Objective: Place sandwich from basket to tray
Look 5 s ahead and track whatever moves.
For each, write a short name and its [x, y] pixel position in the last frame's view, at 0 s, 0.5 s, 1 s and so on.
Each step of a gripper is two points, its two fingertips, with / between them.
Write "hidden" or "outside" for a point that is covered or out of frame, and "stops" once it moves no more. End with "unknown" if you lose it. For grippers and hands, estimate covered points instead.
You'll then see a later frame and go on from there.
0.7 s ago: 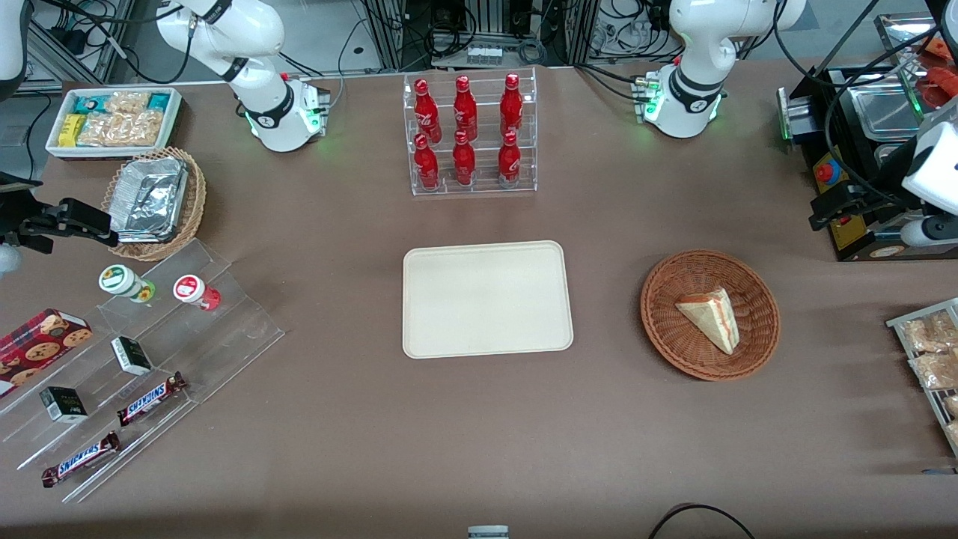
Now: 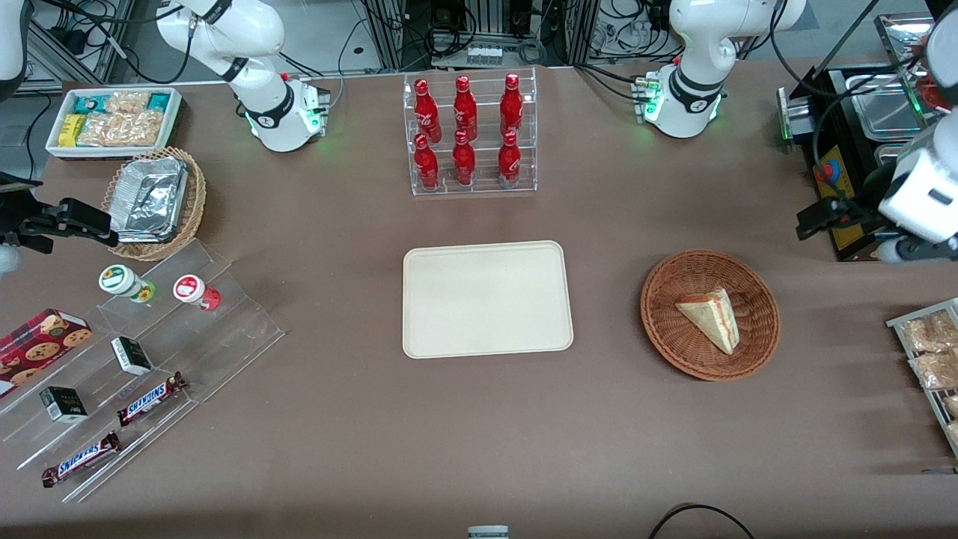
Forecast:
triangular sandwich: [713, 317] [713, 317] [713, 317] [713, 317] [713, 317] [713, 317] [713, 319] [699, 318] [683, 318] [625, 317] [537, 316]
gripper: [800, 236]/[858, 229] [759, 288]/[804, 268] [717, 303]/[754, 279] [709, 305]/[743, 282] [703, 311]/[737, 288] [701, 309]/[731, 289] [709, 306]/[719, 299] [723, 305]/[728, 301] [713, 299]/[719, 295] [626, 284]/[633, 282] [535, 280]/[541, 280]

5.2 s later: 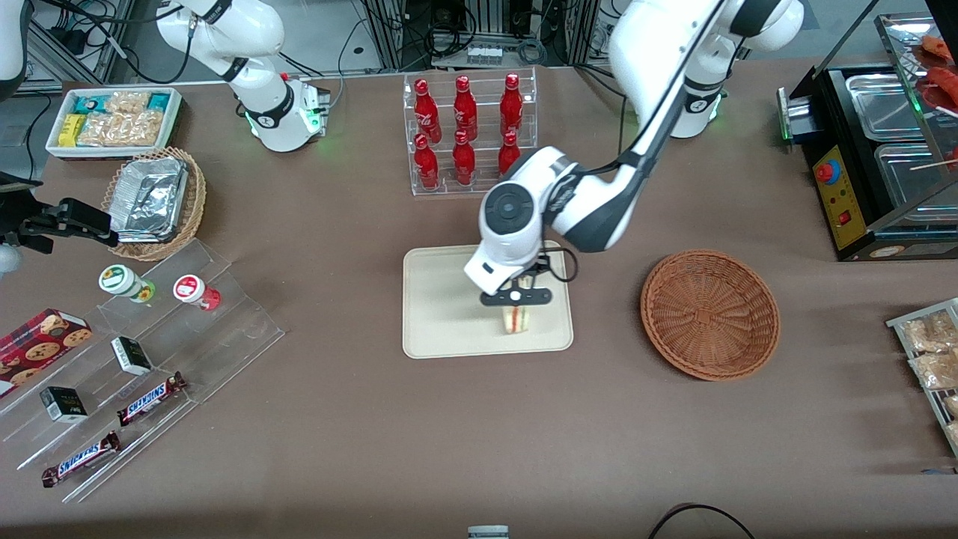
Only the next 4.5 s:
triangular sandwich: [515, 310] [487, 303] [479, 298] stops
gripper: [513, 277]/[520, 277] [485, 275]/[492, 275] [478, 273]/[483, 273] [468, 277]/[491, 275] [475, 279]/[519, 270] [533, 264]/[581, 245] [635, 244]/[685, 217] [722, 231]/[775, 205] [796, 219]/[851, 197] [828, 210]/[883, 192]

